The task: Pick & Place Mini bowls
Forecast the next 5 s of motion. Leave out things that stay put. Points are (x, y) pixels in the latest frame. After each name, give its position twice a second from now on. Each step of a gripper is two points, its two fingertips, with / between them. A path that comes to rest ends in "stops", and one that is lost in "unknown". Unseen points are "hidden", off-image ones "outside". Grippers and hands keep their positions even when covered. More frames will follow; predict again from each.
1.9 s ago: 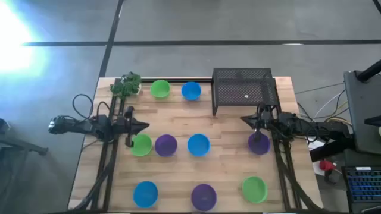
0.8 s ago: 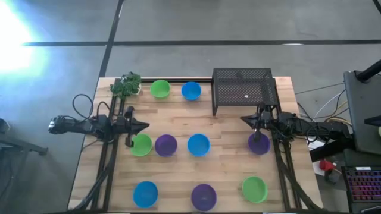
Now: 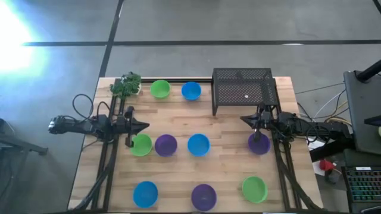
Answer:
robot's right gripper: (240, 118)/(240, 118) (240, 118)/(240, 118) (240, 125)/(240, 125) (241, 124)/(241, 123) (241, 123)/(241, 123) (242, 118)/(242, 117) (243, 116)/(243, 116) (250, 123)/(250, 123) (251, 131)/(251, 131) (251, 134)/(252, 134) (251, 141)/(254, 139)

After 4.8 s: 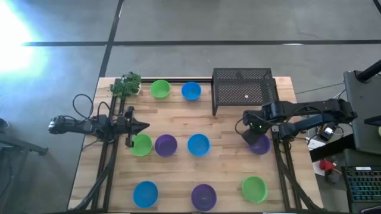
purple mini bowl: (259, 143) (259, 143) (259, 142) (255, 139) (244, 134) (248, 116) (259, 95) hidden (268, 83) stops
robot's right gripper: (251, 137)/(254, 135) (248, 144)/(251, 142) (247, 145)/(249, 143) (246, 143)/(247, 143) (237, 144)/(237, 144) (243, 124)/(243, 124) (257, 101)/(257, 101) (263, 91)/(263, 91) (260, 91)/(260, 91) stops

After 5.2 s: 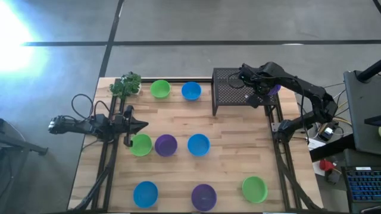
blue mini bowl: (198, 145) (198, 145) (198, 145) (198, 145) (198, 145) (198, 145) (198, 145) (198, 145) (202, 145) (206, 146) (209, 146)
robot's left gripper: (149, 125)/(149, 125) (149, 125)/(149, 125) (149, 125)/(149, 125) (148, 118)/(148, 118) (160, 118)/(160, 118) (167, 121)/(167, 121) (178, 133)/(178, 133) (184, 145)/(184, 145) (187, 147)/(187, 147) (193, 144)/(193, 144) (195, 138)/(195, 138)
robot's right gripper: (261, 94)/(261, 94) (259, 94)/(261, 92) (259, 90)/(261, 87) (252, 91)/(253, 89) (238, 106)/(238, 106) (223, 132)/(223, 132) (221, 135)/(221, 135) stops

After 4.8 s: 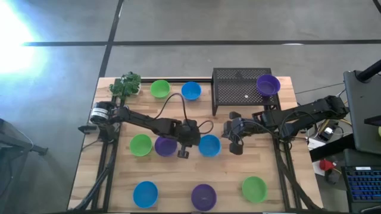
blue mini bowl: (209, 146) (209, 146) (209, 146) (210, 145) (213, 144) (220, 135) (229, 110) (239, 88) (243, 84) stops
robot's left gripper: (196, 142)/(196, 142) (191, 131)/(191, 131) (186, 128)/(186, 128) stops
robot's right gripper: (222, 137)/(222, 137) (221, 139)/(221, 137) (216, 140)/(216, 136) (216, 139)/(216, 136) (215, 139)/(215, 138) (221, 125)/(221, 125) (233, 98)/(233, 98) (246, 78)/(246, 78) (248, 76)/(248, 76) (249, 76)/(251, 74) (239, 75)/(242, 72)

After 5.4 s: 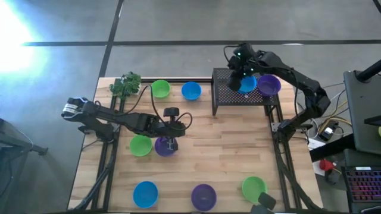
robot's left gripper: (186, 128)/(186, 128) (186, 128)/(186, 128) (186, 128)/(186, 128) (186, 128)/(186, 128) (185, 123)/(185, 123) (174, 97)/(174, 97) (168, 93)/(169, 95) stops
robot's right gripper: (230, 78)/(232, 75) (232, 79)/(234, 76) (231, 76)/(232, 73) (234, 78)/(235, 76) (231, 76)/(232, 74) (231, 83)/(232, 81) (231, 88)/(231, 86) stops

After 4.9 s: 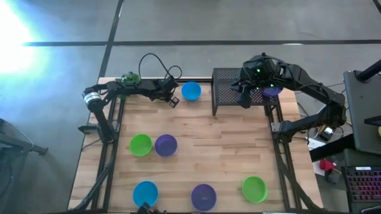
green mini bowl: hidden hidden hidden (182, 81) (188, 82) (188, 82) (189, 83) (190, 84) (190, 84) (190, 83) (189, 81)
robot's left gripper: (168, 93)/(169, 94) (168, 93)/(168, 93) (175, 89)/(175, 89) (185, 91)/(185, 91) (188, 96)/(188, 96) stops
robot's right gripper: (231, 88)/(231, 86) (231, 88)/(231, 86) (231, 88)/(231, 86) (229, 88)/(230, 86) (216, 88)/(216, 82) (204, 82)/(205, 76) (198, 80)/(200, 75) (199, 78)/(200, 74) (201, 77)/(201, 77) (200, 77)/(200, 76) (200, 75)/(202, 71)

